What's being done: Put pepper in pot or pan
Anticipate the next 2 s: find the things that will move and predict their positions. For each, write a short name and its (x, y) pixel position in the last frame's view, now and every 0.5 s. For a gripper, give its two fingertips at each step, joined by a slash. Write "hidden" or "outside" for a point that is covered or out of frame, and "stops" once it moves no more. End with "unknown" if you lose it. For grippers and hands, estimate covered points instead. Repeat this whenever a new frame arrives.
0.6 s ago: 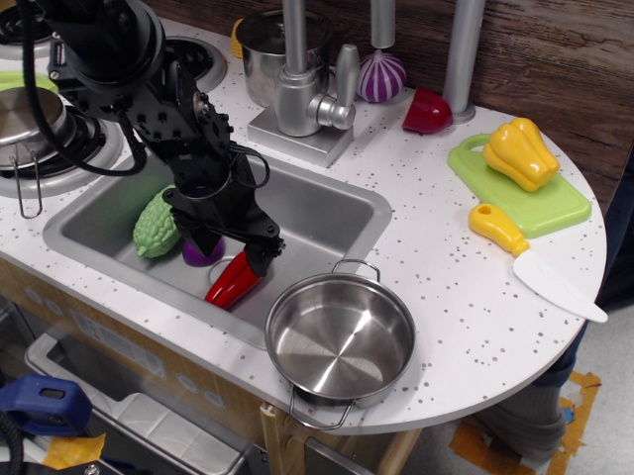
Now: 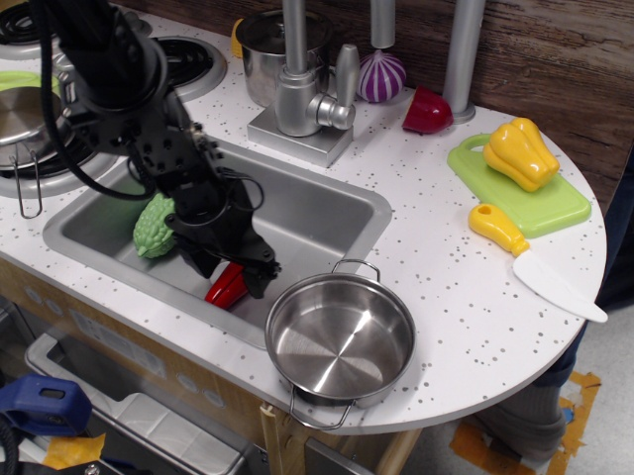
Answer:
red chili pepper: (235, 278) (233, 280) (227, 266) (265, 251) (288, 241)
black robot gripper: (206, 277)/(259, 298) (212, 280)/(263, 300) (217, 260)/(256, 277) (247, 251)/(296, 262) (266, 245)/(321, 253)

